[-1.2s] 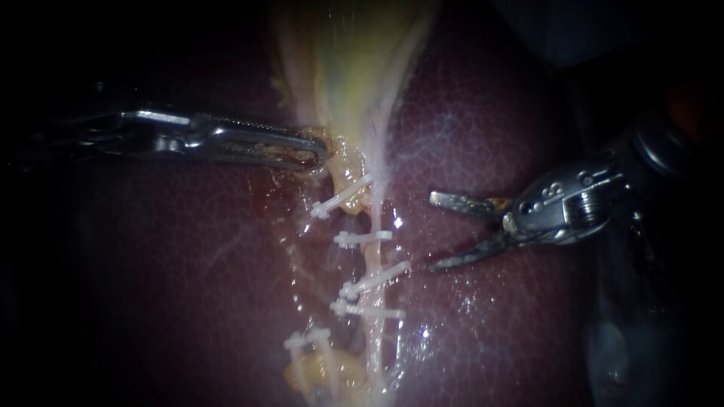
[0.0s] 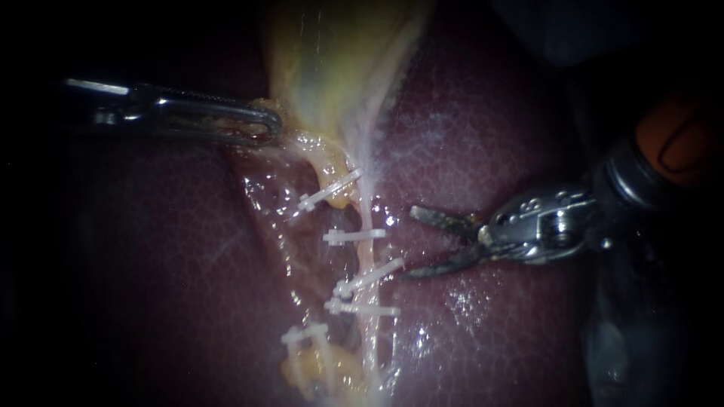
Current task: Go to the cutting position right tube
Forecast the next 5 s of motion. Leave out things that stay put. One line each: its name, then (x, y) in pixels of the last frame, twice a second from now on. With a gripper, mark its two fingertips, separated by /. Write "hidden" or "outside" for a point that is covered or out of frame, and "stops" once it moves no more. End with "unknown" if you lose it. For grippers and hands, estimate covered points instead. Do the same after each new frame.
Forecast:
pale pink tube with white clips: (368, 275) (367, 275) (364, 276) (351, 277) (339, 277) (326, 278) (319, 278) (317, 278) (314, 277) (308, 276) (294, 277)
right gripper: (411, 210)/(399, 277) (389, 238)/(372, 287) (364, 269)/(346, 294) (347, 262)/(327, 288) (329, 255)/(308, 281) (311, 248)/(290, 275) (303, 242)/(283, 263) (301, 245)/(284, 271) (283, 243)/(280, 273) (264, 241)/(275, 276) (244, 244)/(261, 285)

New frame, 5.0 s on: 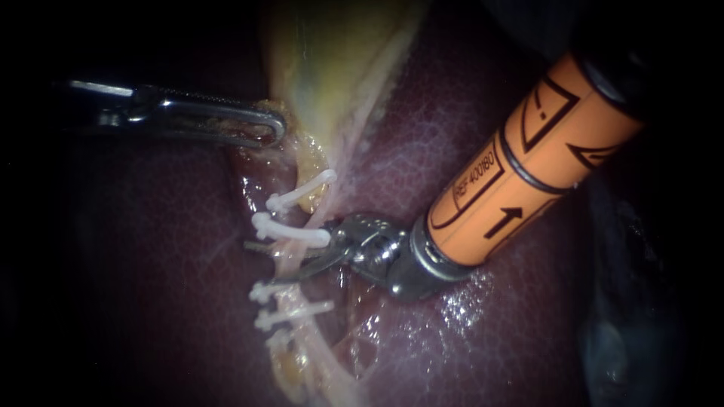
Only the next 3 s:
pale pink tube with white clips: (294, 277) (291, 277) (291, 277) (283, 276) (276, 276) stops
right gripper: (244, 244)/(261, 285) (238, 236)/(253, 283) (234, 235)/(254, 285) (224, 235)/(244, 282) (215, 234)/(232, 277) (215, 234)/(225, 279) (217, 236)/(236, 286)

